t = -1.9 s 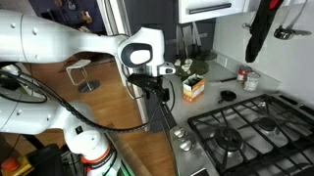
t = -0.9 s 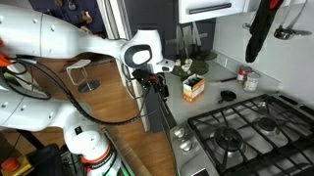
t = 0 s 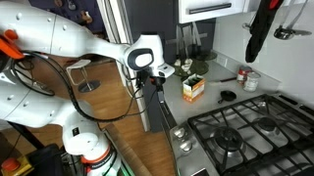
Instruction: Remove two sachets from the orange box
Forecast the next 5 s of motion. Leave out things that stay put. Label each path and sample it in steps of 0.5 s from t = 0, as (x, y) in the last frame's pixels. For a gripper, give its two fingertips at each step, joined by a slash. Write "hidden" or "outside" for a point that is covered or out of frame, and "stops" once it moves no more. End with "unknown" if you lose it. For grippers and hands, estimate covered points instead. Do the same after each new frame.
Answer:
olive green sachet: (193, 81) (193, 81) (193, 81) (193, 81) (193, 81) (193, 81) (193, 81) (193, 81) (193, 81) (195, 79) (193, 74)
gripper: (163, 105)/(161, 96) (165, 97)/(167, 87) (170, 88)/(175, 78) (170, 88)/(175, 78) (175, 82)/(181, 73) (180, 83)/(188, 74) (187, 84)/(193, 77) (191, 83)/(193, 81) (192, 84)/(192, 84) (194, 79)/(194, 79) (194, 70)/(194, 70)

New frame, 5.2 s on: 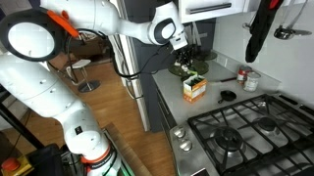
olive green sachet: (192, 71) (176, 73) (166, 80) (169, 83) (172, 88) (173, 90) stops
gripper: (190, 67)/(191, 67) (175, 68)/(175, 68) (165, 78)/(165, 78) (169, 82)/(169, 82) (172, 88)/(172, 88) (175, 90)/(175, 84) (177, 85)/(178, 76) (180, 80)/(182, 70) (188, 77)/(192, 69) (193, 81)/(197, 75) (199, 82)/(202, 79)

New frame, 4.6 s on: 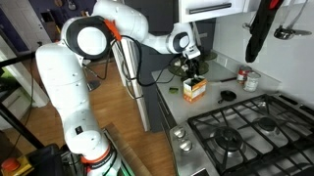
bright green and black sachet: hidden hidden hidden (198, 74) (186, 71) (173, 74) (169, 84) (172, 90) (175, 92) (177, 95) (177, 96)
gripper: (195, 82)/(198, 76) (200, 82)/(201, 80) (201, 81)/(201, 81) (201, 70)/(201, 70) (190, 65)/(190, 65) (174, 70)/(174, 70) (170, 81)/(170, 81) (175, 88)/(175, 88) (178, 92)/(178, 92) (181, 97)/(181, 93) (178, 93)/(176, 83)

